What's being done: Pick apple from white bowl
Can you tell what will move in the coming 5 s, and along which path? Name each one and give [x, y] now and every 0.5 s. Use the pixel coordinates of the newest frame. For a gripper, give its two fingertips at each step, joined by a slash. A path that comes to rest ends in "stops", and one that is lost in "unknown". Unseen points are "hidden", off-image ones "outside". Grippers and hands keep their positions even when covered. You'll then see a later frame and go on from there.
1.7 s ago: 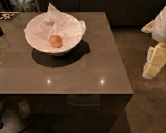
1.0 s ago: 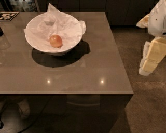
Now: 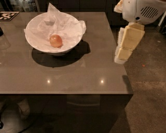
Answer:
robot gripper: [119, 62]/[115, 10] [108, 54]/[103, 5] [97, 46]/[92, 1] [93, 40]/[95, 0] [86, 29]/[90, 0] [84, 30]/[88, 0] [78, 32]/[81, 2] [73, 34]/[76, 4] [68, 35]/[71, 6] [62, 36]/[64, 8] [57, 37]/[59, 10]

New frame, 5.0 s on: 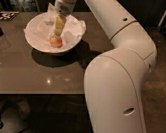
red-yellow apple: [56, 41] [56, 41] [56, 41] [56, 41] [56, 41] [56, 41] [56, 41] [56, 41] [57, 43] [59, 45] [58, 45]
crumpled white paper: [55, 30] [55, 30] [55, 30] [55, 31] [55, 31] [55, 33] [54, 35] [54, 35] [54, 33] [54, 31] [53, 30]
robot gripper: [57, 37]/[59, 10] [56, 40]/[58, 14] [55, 43]/[58, 18] [54, 46]/[57, 21] [53, 48]/[57, 24] [53, 47]/[56, 31] [53, 46]/[55, 37] [53, 46]/[55, 37] [52, 43]/[53, 37] [50, 39]/[50, 37] [48, 38]/[49, 36]

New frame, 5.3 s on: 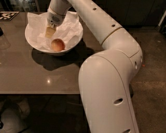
robot gripper: [48, 38]/[49, 36] [48, 40]/[49, 32] [47, 45]/[50, 20] [49, 46]/[52, 20] [52, 48]/[56, 22] [53, 49]/[58, 24] [54, 51]/[59, 26] [54, 52]/[58, 28] [54, 51]/[58, 32] [55, 50]/[57, 37] [54, 49]/[56, 38]

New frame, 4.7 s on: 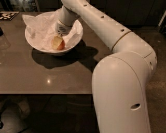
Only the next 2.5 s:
red-yellow apple: [58, 44] [57, 43] [54, 38] [52, 32] [51, 24] [49, 20]
robot gripper: [55, 50]/[57, 39] [54, 49]/[56, 38] [51, 45]/[53, 34] [48, 38]/[50, 27] [47, 30]/[50, 19] [45, 26]/[48, 15]

